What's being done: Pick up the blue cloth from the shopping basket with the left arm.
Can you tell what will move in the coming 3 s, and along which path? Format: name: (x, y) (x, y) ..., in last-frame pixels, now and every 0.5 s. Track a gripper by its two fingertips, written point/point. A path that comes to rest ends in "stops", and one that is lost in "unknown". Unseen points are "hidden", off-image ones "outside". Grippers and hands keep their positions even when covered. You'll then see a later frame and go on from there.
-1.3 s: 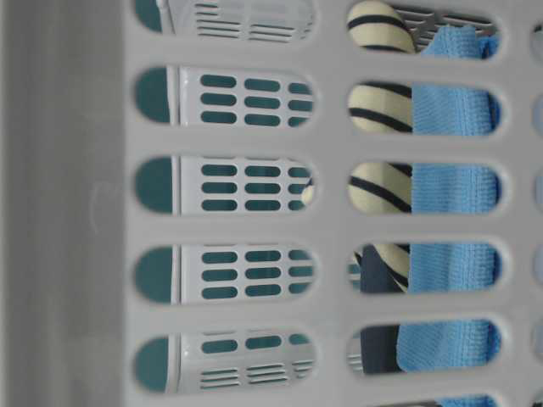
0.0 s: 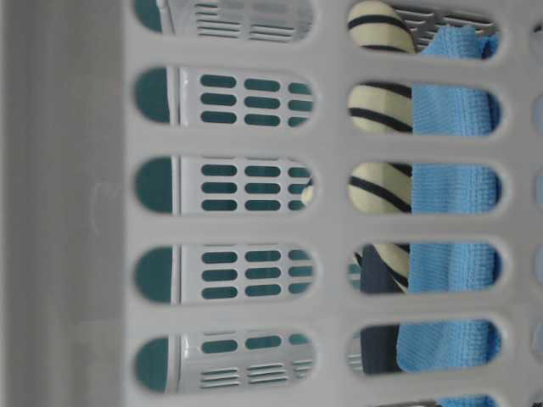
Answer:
robot gripper: outside (261, 261)/(247, 248) (432, 252)/(395, 238) (488, 250)/(461, 239) outside outside outside

